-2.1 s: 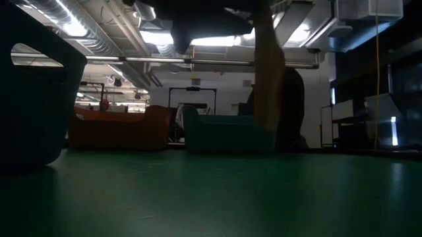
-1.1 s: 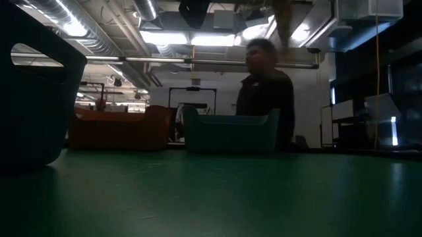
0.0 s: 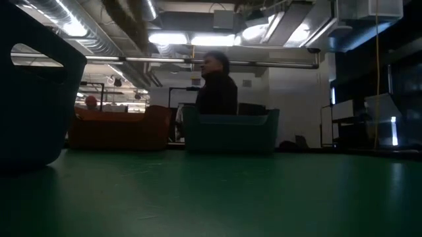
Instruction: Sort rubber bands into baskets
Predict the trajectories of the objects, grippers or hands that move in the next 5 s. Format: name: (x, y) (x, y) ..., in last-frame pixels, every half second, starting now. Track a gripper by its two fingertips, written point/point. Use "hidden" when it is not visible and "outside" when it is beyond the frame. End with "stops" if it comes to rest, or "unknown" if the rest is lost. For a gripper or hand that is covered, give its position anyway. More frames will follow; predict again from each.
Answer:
large blue rubber band: hidden hidden hidden hidden hidden hidden hidden hidden (236, 79) (227, 78) (233, 91)
robot's left gripper: outside outside outside outside (20, 22)/outside (22, 22)/outside (64, 24)/(47, 9) (74, 22)/(60, 8) (78, 24)/(62, 9) (97, 7)/outside (118, 6)/outside
robot's right gripper: outside outside outside/(407, 59) outside outside outside outside (323, 50)/(322, 51) (234, 33)/(234, 33) (230, 50)/(230, 50) (238, 67)/(241, 67)

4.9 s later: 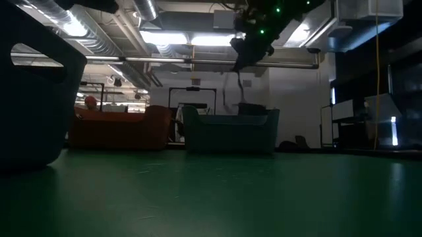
robot's left gripper: (115, 8)/outside (117, 6)/outside (118, 6)/outside (118, 6)/outside (117, 7)/outside (117, 7)/outside (117, 7)/outside (120, 18)/(109, 2) (130, 37)/(121, 28) (129, 38)/(119, 30) (127, 37)/(117, 28)
robot's right gripper: (235, 63)/(236, 63) (259, 71)/(262, 71) (356, 45)/(342, 54) outside outside outside outside (358, 51)/(357, 52) outside outside outside

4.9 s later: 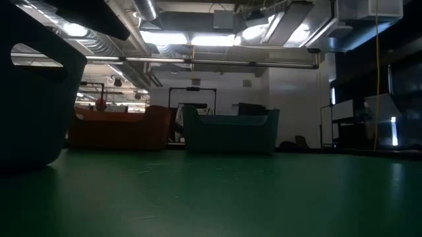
large blue rubber band: hidden hidden hidden hidden (323, 86) (269, 55) (262, 63) (264, 67) (251, 55) (247, 51) hidden
robot's left gripper: (127, 37)/(117, 28) (127, 38)/(116, 29) (127, 37)/(116, 29) (129, 28)/(113, 8) (170, 23)/(164, 3) (203, 41)/(198, 20) (210, 48)/(205, 29) (223, 35)/(222, 13) (228, 17)/(226, 1) (227, 2)/(226, 1) outside

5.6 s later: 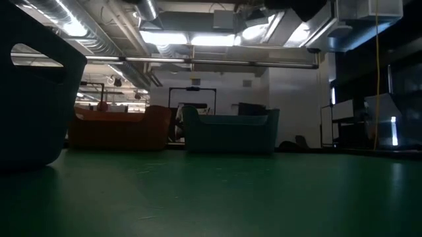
large blue rubber band: hidden (175, 25) (211, 70) (208, 102) hidden hidden hidden hidden hidden hidden hidden
robot's left gripper: outside (180, 1)/(180, 0) (213, 55)/(214, 55) (204, 94)/(208, 94) (197, 89)/(202, 88) (213, 72)/(214, 69) (217, 61)/(218, 57) (220, 74)/(221, 71) (221, 74)/(222, 71) (215, 68)/(215, 64) (197, 74)/(195, 71)
robot's right gripper: outside (289, 27)/(278, 39) (316, 95)/(306, 97) (343, 125)/(336, 128) outside/(401, 132) outside outside outside outside outside outside

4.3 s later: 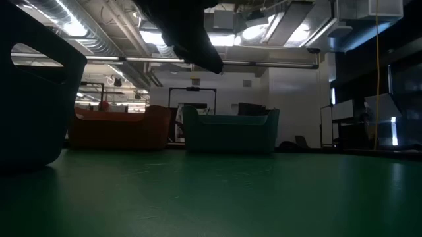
large blue rubber band: hidden hidden (361, 128) (288, 106) (259, 93) (252, 88) (256, 94) (258, 104) hidden hidden hidden
robot's left gripper: (220, 71)/(221, 67) (208, 66)/(206, 62) (201, 75)/(199, 71) (196, 85)/(195, 81) (195, 86)/(194, 82) (194, 87)/(193, 83) stops
robot's right gripper: outside outside (345, 97)/(345, 97) (285, 79)/(285, 79) (252, 59)/(253, 59) (251, 65)/(252, 65) (254, 70)/(255, 70) (257, 80)/(258, 80) (262, 79)/(269, 80) (316, 51)/(313, 60) outside/(417, 83)

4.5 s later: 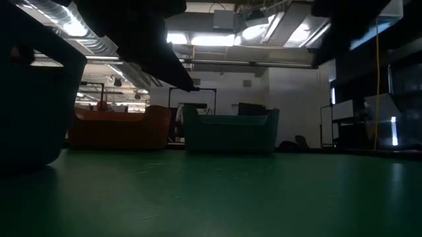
small dark rubber band: hidden hidden hidden hidden (363, 94) (314, 85) (291, 71) (283, 65) (254, 54) (220, 41) (182, 66)
robot's left gripper: (192, 89)/(190, 85) (192, 89)/(191, 85) (192, 89)/(191, 86) (194, 87)/(194, 82) (226, 53)/(228, 44) (263, 49)/(268, 43) (267, 60)/(276, 53) (275, 56)/(283, 48) (278, 49)/(278, 48) (223, 38)/(223, 38) (159, 58)/(159, 58)
robot's right gripper: (316, 51)/(313, 60) outside/(417, 83) outside outside (402, 100)/(401, 100) (315, 83)/(315, 84) (292, 67)/(292, 67) (282, 57)/(282, 57) (280, 49)/(280, 52) outside (317, 12)/(306, 29)

